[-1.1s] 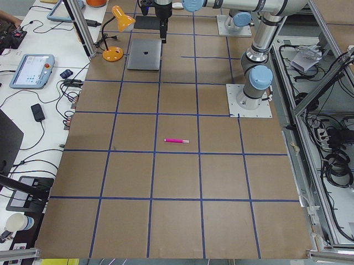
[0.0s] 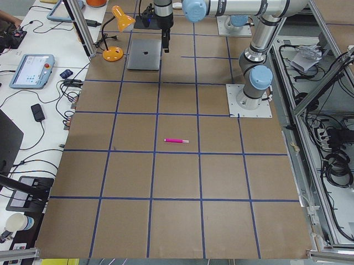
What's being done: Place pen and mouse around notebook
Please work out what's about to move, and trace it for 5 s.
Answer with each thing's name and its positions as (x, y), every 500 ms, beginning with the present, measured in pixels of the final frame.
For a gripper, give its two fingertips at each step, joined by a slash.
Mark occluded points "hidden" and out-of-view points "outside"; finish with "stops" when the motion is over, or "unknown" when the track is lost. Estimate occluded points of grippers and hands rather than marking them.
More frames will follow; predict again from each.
pink pen: (176, 141) (176, 141) (176, 141) (176, 141) (176, 141) (177, 140) (178, 136) (179, 108) (181, 79) (179, 68) (176, 60)
white computer mouse: (178, 6) (178, 6) (178, 6) (178, 6) (178, 6) (178, 6) (177, 6) (167, 6) (157, 7) (153, 12) (150, 18)
right gripper: (166, 52)/(166, 49) (173, 109)/(173, 104) (174, 126)/(174, 121) (175, 139)/(175, 133) (177, 149)/(177, 143) (178, 145)/(178, 141) (179, 141)/(179, 137) (182, 110)/(180, 106) (184, 79)/(181, 76) (181, 67)/(179, 66) (178, 59)/(176, 58)
left gripper: outside outside outside outside (175, 8)/(175, 3) (176, 8)/(176, 4) (176, 8)/(176, 4) (166, 9)/(166, 5) (156, 10)/(156, 5) (151, 15)/(151, 10) (148, 20)/(148, 16)

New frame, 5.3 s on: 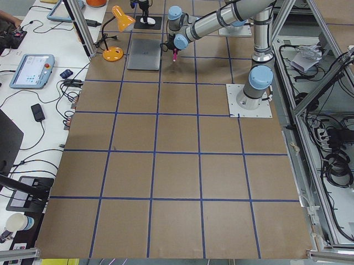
right gripper: (176, 55)/(174, 54) (177, 54)/(174, 53) (178, 53)/(174, 52) (178, 55)/(174, 53) (175, 61)/(175, 58) (172, 60)/(173, 56) (168, 47)/(169, 44) stops
left gripper: (145, 23)/(145, 19) (147, 20)/(147, 16) (149, 17)/(148, 12) (150, 14)/(149, 10) outside outside outside outside outside outside outside

